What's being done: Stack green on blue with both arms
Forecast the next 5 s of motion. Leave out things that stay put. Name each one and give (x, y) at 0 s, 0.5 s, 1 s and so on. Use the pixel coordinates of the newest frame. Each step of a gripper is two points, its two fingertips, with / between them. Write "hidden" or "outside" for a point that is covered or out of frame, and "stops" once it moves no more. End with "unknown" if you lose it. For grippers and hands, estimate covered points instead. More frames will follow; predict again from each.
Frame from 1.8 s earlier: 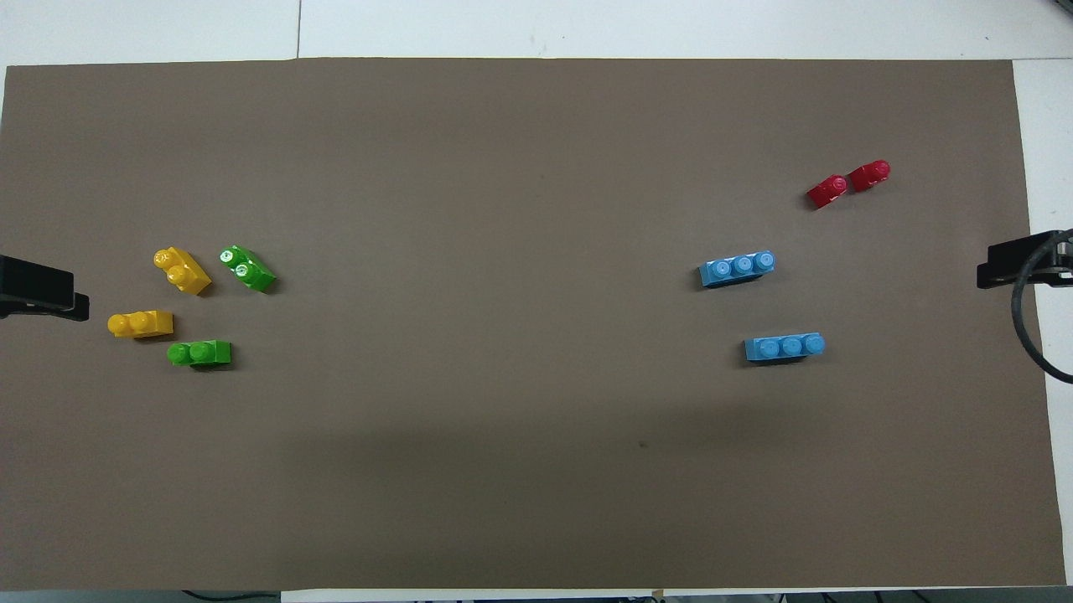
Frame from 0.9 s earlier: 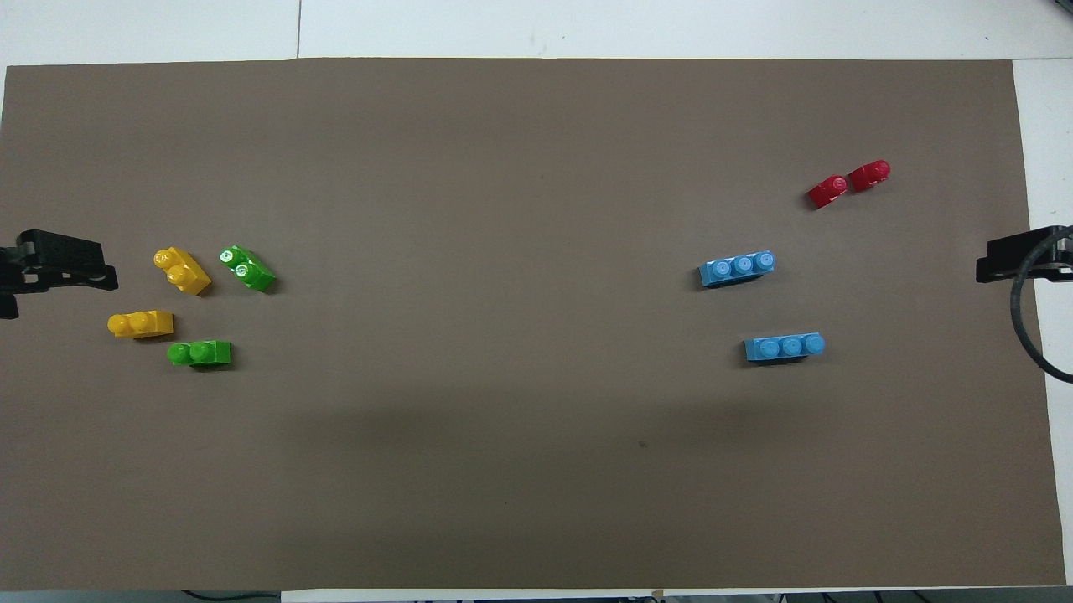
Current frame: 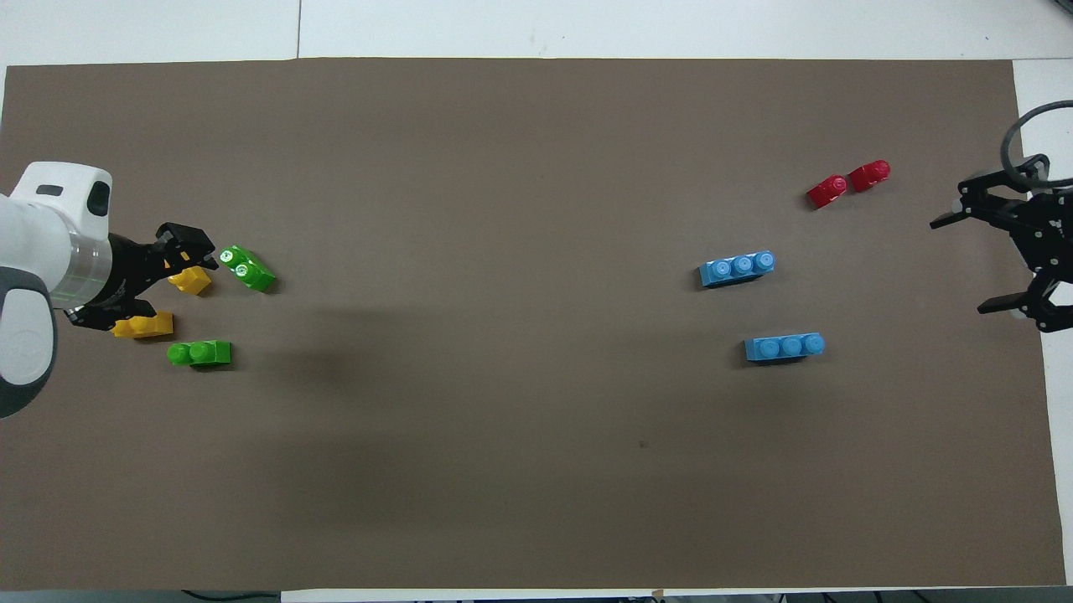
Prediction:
green toy brick: (248, 268) (248, 268) (248, 268) (248, 268) (248, 268) (248, 268) (247, 271) (249, 265) (254, 234) (301, 236) (303, 244)
robot's left gripper: (208, 262)/(150, 306) (231, 242)/(188, 290) (246, 240)/(208, 287) (248, 236)/(213, 283) (250, 237)/(217, 284) (252, 239)/(219, 283) (249, 248)/(230, 274) (247, 248)/(235, 264) (253, 215)/(240, 236) (295, 220)/(288, 247) (296, 229)/(289, 256)
robot's right gripper: (984, 302)/(938, 225) (908, 290)/(881, 217) (863, 284)/(842, 218) (814, 278)/(799, 213) (784, 281)/(771, 220) (771, 291)/(755, 233) (767, 300)/(751, 243) (773, 299)/(757, 244) (764, 295)/(751, 239) (759, 283)/(751, 245) (750, 267)/(746, 246)

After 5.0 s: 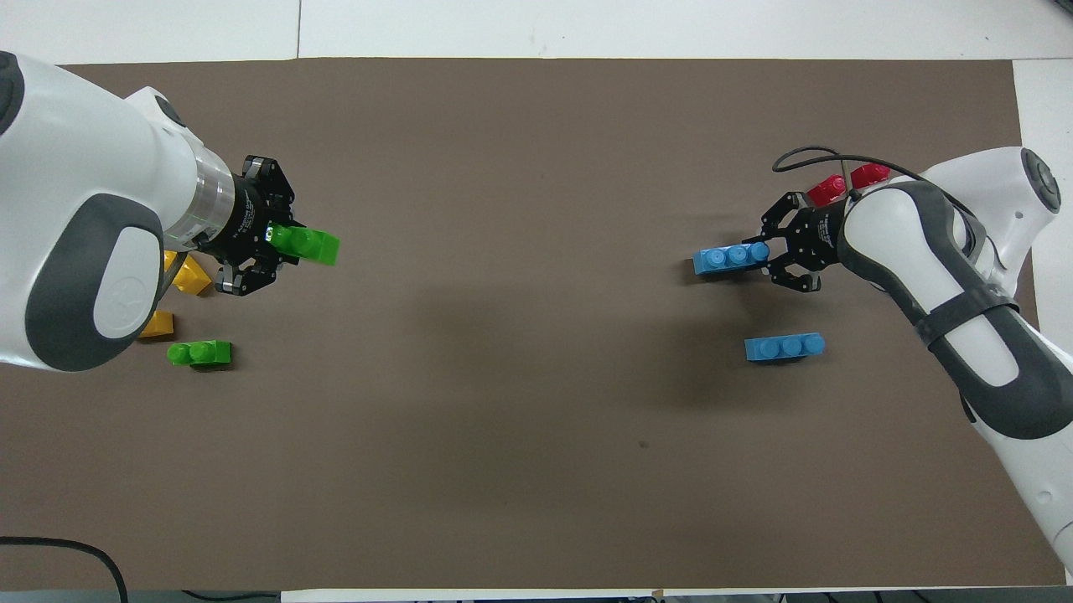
green toy brick: (303, 245) (281, 237) (290, 244) (345, 263) (411, 288) (458, 310) (482, 318) (494, 318) (506, 317) hidden (506, 317)
long blue toy brick: (731, 258) (636, 263) (557, 278) (528, 303) (521, 315) stops
robot's left gripper: (296, 229)/(289, 256) (268, 220)/(263, 247) (275, 229)/(271, 256) (323, 254)/(326, 279) (400, 277)/(401, 302) (452, 304)/(454, 327) (470, 308)/(472, 331) (483, 310)/(486, 333) (491, 306)/(493, 328) (492, 305)/(493, 330) (476, 276)/(476, 336)
robot's right gripper: (749, 266)/(745, 245) (653, 269)/(651, 247) (567, 288)/(568, 266) (547, 317)/(548, 295) (537, 327)/(538, 305) stops

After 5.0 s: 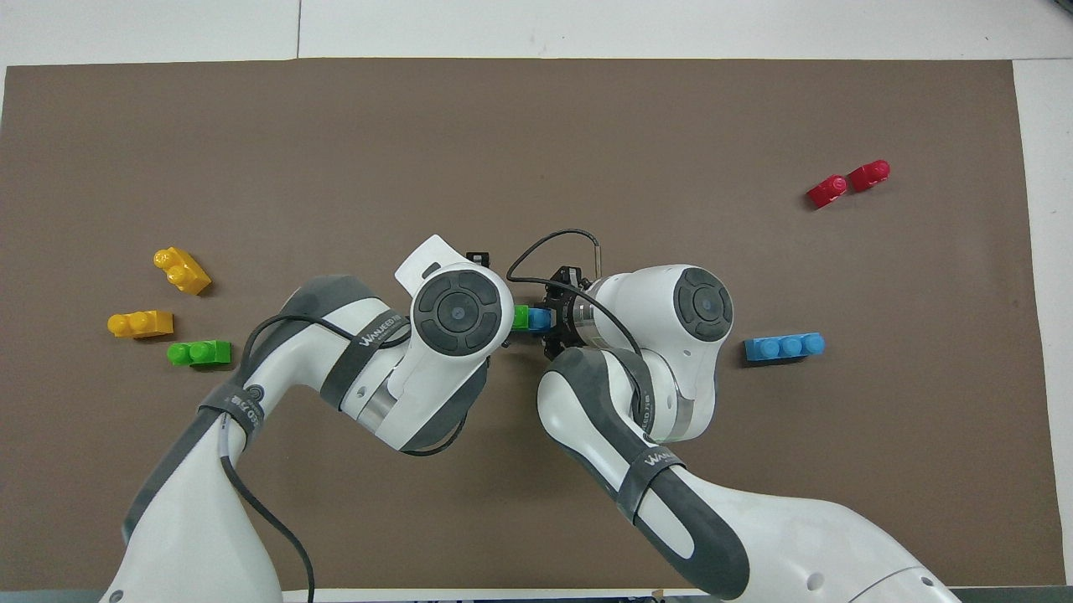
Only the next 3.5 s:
robot's left gripper: (480, 281)/(481, 336) (415, 240)/(399, 304) (295, 222)/(252, 279) (160, 248)/(84, 284) (125, 280)/(34, 304) (116, 274)/(22, 298) stops
robot's right gripper: (539, 332)/(539, 307) (551, 342)/(554, 284) (598, 304)/(604, 242) (737, 271)/(713, 208) (894, 247)/(830, 212) (976, 246)/(892, 227) (1027, 263)/(933, 259) (1048, 275)/(950, 272)

